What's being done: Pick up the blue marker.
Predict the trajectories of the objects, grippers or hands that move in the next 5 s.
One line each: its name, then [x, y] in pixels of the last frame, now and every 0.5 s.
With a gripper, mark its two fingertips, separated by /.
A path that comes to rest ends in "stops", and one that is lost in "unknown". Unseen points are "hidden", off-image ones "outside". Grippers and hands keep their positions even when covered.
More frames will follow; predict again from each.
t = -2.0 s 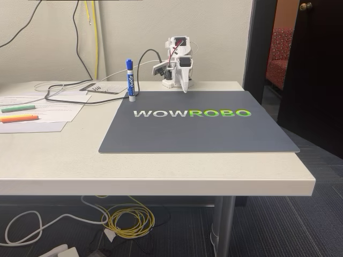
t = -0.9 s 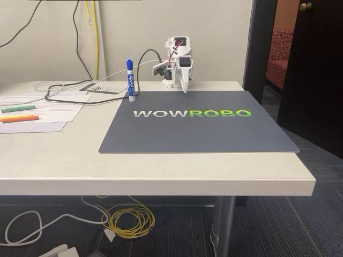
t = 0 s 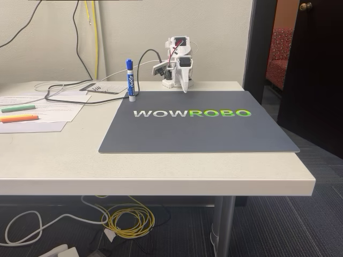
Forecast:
gripper: [186, 93]/[186, 93] [184, 87]/[184, 87] [170, 71]/[170, 71] [158, 70]/[158, 70] [155, 75]/[155, 75] [152, 83]/[152, 83] [143, 82]/[153, 84] [135, 75]/[152, 79] [130, 68]/[148, 74] [123, 69]/[143, 76] [119, 77]/[139, 85]

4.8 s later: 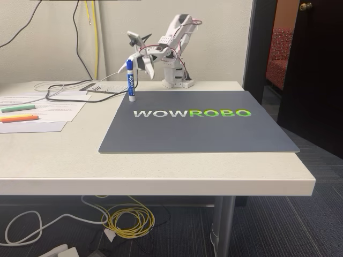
blue marker: [131, 80] [131, 80] [131, 80] [131, 80] [131, 80] [131, 80] [131, 80] [130, 80] [130, 80] [133, 78] [136, 74]
gripper: [120, 76]/[139, 84] [119, 77]/[139, 85] [118, 80]/[131, 86] [120, 85]/[127, 89] [124, 86]/[130, 89] [120, 91]/[130, 96] [121, 92]/[128, 95] [122, 93]/[126, 95] [123, 93]/[124, 94] [123, 94]/[124, 94] [126, 89]/[127, 89]

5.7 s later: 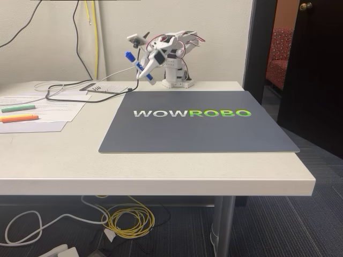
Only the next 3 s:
blue marker: [140, 68] [150, 58] [160, 48] [167, 42] [170, 41] [171, 41] [173, 40]
gripper: [138, 80]/[139, 80] [152, 63]/[152, 62] [165, 55]/[165, 55] [171, 53]/[171, 52] [174, 51]/[174, 50] [177, 49]/[177, 48] [178, 50]/[178, 49]

